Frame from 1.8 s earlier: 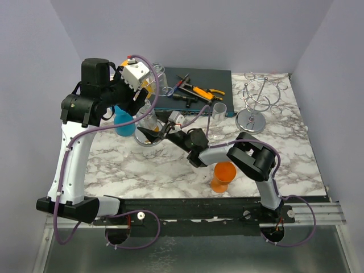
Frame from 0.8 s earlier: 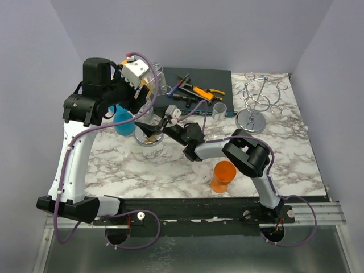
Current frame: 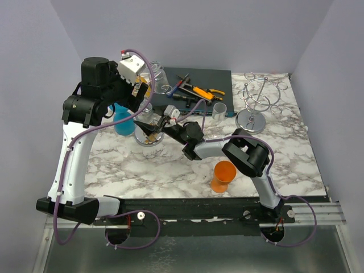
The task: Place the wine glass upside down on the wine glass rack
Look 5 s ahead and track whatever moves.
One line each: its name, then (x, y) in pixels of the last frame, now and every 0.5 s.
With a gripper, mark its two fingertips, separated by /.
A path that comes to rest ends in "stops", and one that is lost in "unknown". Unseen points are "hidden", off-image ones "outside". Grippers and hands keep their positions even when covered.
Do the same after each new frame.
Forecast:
clear wine glass: (146, 112) (146, 112) (146, 112) (147, 112) (148, 110) (152, 108) (159, 104) (167, 104) (175, 108) (173, 108) (167, 106)
robot's left gripper: (124, 84)/(143, 98) (117, 83)/(138, 95) (123, 86)/(142, 99) (125, 86)/(144, 99) (125, 87)/(144, 100) (126, 86)/(145, 100) (132, 91)/(149, 104) (131, 90)/(149, 104) (130, 90)/(149, 105) (135, 87)/(152, 107) (145, 83)/(153, 107)
robot's right gripper: (135, 119)/(144, 105) (136, 118)/(144, 104) (135, 118)/(144, 104) (135, 114)/(144, 100) (138, 117)/(147, 103) (144, 119)/(153, 105) (150, 114)/(161, 102) (151, 112)/(162, 101) (167, 122)/(178, 110) (162, 116)/(172, 102) (160, 121)/(167, 106)

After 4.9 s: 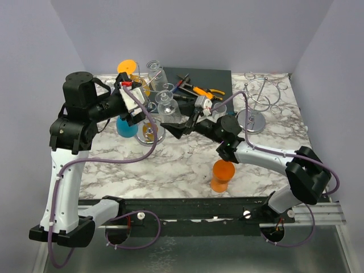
clear wine glass: (168, 106) (163, 104) (162, 107) (162, 113) (162, 117) (162, 118) (162, 117) (164, 113) (164, 110) (163, 108) (160, 108)
robot's left gripper: (142, 85)/(152, 108) (152, 83)/(156, 100) (158, 91)/(158, 91) (158, 98)/(158, 99) (159, 103)/(159, 104) (158, 103)/(158, 103) (158, 103)/(158, 103) (160, 100)/(159, 106) (152, 90)/(155, 112) (141, 88)/(152, 112) (135, 86)/(149, 109)
robot's right gripper: (161, 122)/(169, 107) (157, 122)/(162, 106) (154, 124)/(156, 110) (158, 128)/(160, 108) (163, 128)/(162, 108) (164, 132)/(163, 117) (163, 130)/(161, 118) (163, 125)/(164, 113) (163, 122)/(167, 110) (161, 122)/(166, 112) (157, 120)/(162, 110)

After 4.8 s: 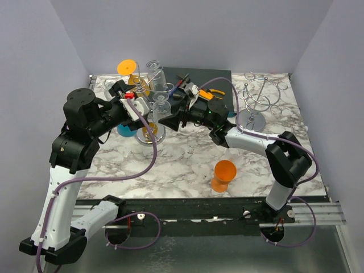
clear wine glass: (162, 108) (157, 108) (153, 108) (151, 112) (150, 114) (149, 115) (149, 115) (149, 115) (149, 115) stops
robot's left gripper: (137, 87)/(150, 109) (133, 87)/(147, 108) (132, 87)/(146, 107) (131, 85)/(146, 104) (128, 84)/(143, 102) (125, 82)/(141, 100) (123, 81)/(140, 98) (126, 81)/(141, 96) (130, 85)/(144, 100) (133, 87)/(146, 103) (133, 79)/(148, 93)
robot's right gripper: (159, 120)/(164, 110) (154, 121)/(159, 111) (149, 120)/(154, 110) (143, 121)/(149, 110) (143, 122)/(148, 110) (144, 123)/(150, 110) (147, 122)/(154, 110) (146, 122)/(153, 109) (144, 121)/(150, 108) (147, 123)/(153, 109) (150, 124)/(157, 111)

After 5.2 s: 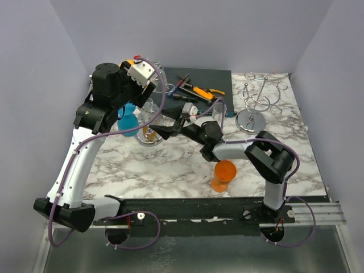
clear wine glass: (151, 112) (159, 103) (163, 102) (166, 105) (167, 105) (169, 107) (171, 107) (185, 146) (188, 160) stops
blue wine glass: (127, 119) (131, 119) (133, 119) stops
robot's left gripper: (135, 78)/(149, 90) (136, 75)/(151, 89) (137, 79)/(150, 91) (140, 83)/(146, 89) (142, 82)/(149, 89) (144, 80)/(152, 89) (142, 79)/(151, 88) (140, 78)/(149, 88) (139, 80)/(148, 91) (139, 84)/(148, 95) (139, 84)/(148, 95)
robot's right gripper: (151, 124)/(157, 110) (162, 111)/(168, 100) (162, 114)/(167, 102) (166, 118)/(172, 107) (167, 116)/(174, 105) (172, 121)/(180, 112) (172, 118)/(182, 113) (183, 149)/(194, 148) (184, 163)/(196, 163) stops

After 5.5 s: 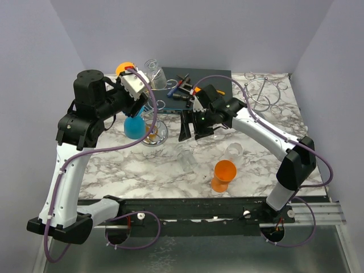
clear wine glass: (185, 159) (183, 161) (179, 162) (172, 165) (162, 169) (157, 171) (158, 170) (164, 168) (168, 166) stops
blue wine glass: (134, 121) (134, 122) (134, 121) (133, 121) (133, 120) (132, 119) (132, 119) (132, 120) (131, 120) (121, 127) (118, 125)
robot's left gripper: (139, 88)/(148, 99) (149, 100)/(155, 112) (158, 101)/(161, 114) (156, 106)/(158, 114) (151, 103)/(153, 109) (148, 98)/(150, 104) (147, 104)/(150, 110) (148, 105)/(150, 111) (147, 105)/(149, 111) (141, 104)/(144, 110) (135, 99)/(138, 104)
robot's right gripper: (180, 139)/(195, 138) (193, 75)/(202, 76) (178, 75)/(185, 77) (175, 74)/(178, 75) (174, 78)/(175, 78) (170, 93)/(171, 94) (176, 76)/(182, 77) (173, 77)/(177, 78) (173, 84)/(174, 84) (172, 85)/(173, 86) (170, 88)/(170, 88)

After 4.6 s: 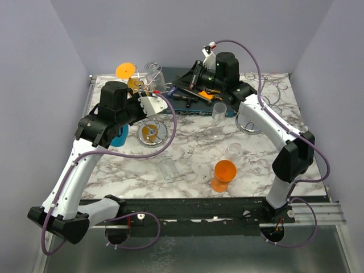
blue wine glass: (119, 129) (117, 124) (117, 121) (121, 123) (121, 119) stops
yellow-orange wine glass: (133, 81) (135, 82) (137, 82) (139, 82) (147, 85) (146, 85) (149, 86) stops
clear ribbed glass: (155, 77) (157, 82) (159, 85) (161, 86) (166, 88) (165, 89) (167, 92) (169, 93) (168, 92) stops
robot's left gripper: (141, 103)/(144, 109) (132, 97)/(135, 102) (130, 97)/(133, 102) (131, 96)/(135, 101) (133, 93)/(136, 98) (128, 90)/(135, 99) (144, 93)/(154, 107) (144, 90)/(155, 106) (139, 82)/(155, 100) (136, 83)/(155, 101) (133, 85)/(152, 103)
robot's right gripper: (173, 85)/(173, 85) (167, 90)/(167, 90) (167, 100)/(167, 100) (168, 101)/(168, 101) (169, 103)/(170, 103) (168, 104)/(169, 103) (164, 109)/(170, 105) (169, 107)/(180, 102) (195, 104)/(209, 103) (203, 107)/(216, 106) (207, 106)/(217, 105)

